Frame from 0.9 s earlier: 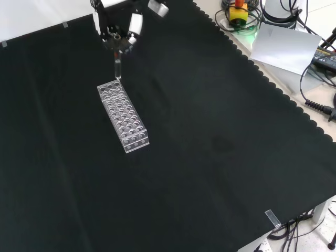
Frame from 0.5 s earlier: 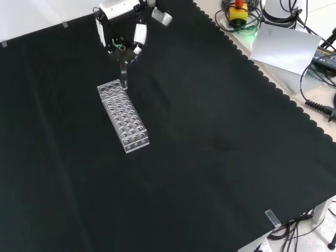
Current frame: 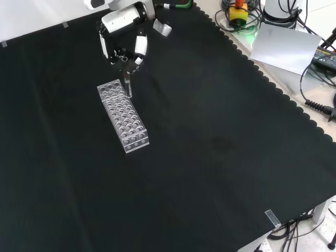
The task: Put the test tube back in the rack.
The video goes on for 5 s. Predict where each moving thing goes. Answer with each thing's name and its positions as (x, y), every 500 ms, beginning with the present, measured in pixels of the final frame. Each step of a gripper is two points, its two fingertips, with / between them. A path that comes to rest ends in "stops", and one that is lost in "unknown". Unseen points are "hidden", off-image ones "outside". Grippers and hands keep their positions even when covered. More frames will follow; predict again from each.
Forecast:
clear test tube: (127, 78) (127, 85) (124, 90) (122, 95) (121, 100) (121, 105) (121, 106) (122, 105) (123, 104) (124, 104) (124, 108)
black and white robot gripper: (121, 70)/(130, 71) (121, 78)/(129, 79) (117, 83)/(126, 85) (114, 89)/(124, 91) (113, 94)/(123, 96) (113, 99)/(123, 101) (113, 100)/(123, 102) (114, 99)/(124, 101) (116, 98)/(124, 100) (117, 98)/(125, 100) (116, 102)/(125, 103)

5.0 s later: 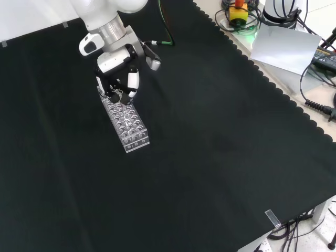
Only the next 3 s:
clear test tube: (124, 108) (125, 109) (125, 111) (127, 113) (128, 115) (128, 118) (128, 121)
black and white robot gripper: (116, 102)/(125, 103) (117, 104)/(126, 105) (117, 105)/(126, 106) (119, 107)/(128, 108) (120, 109)/(129, 110) (119, 112)/(130, 113) (117, 114)/(131, 115)

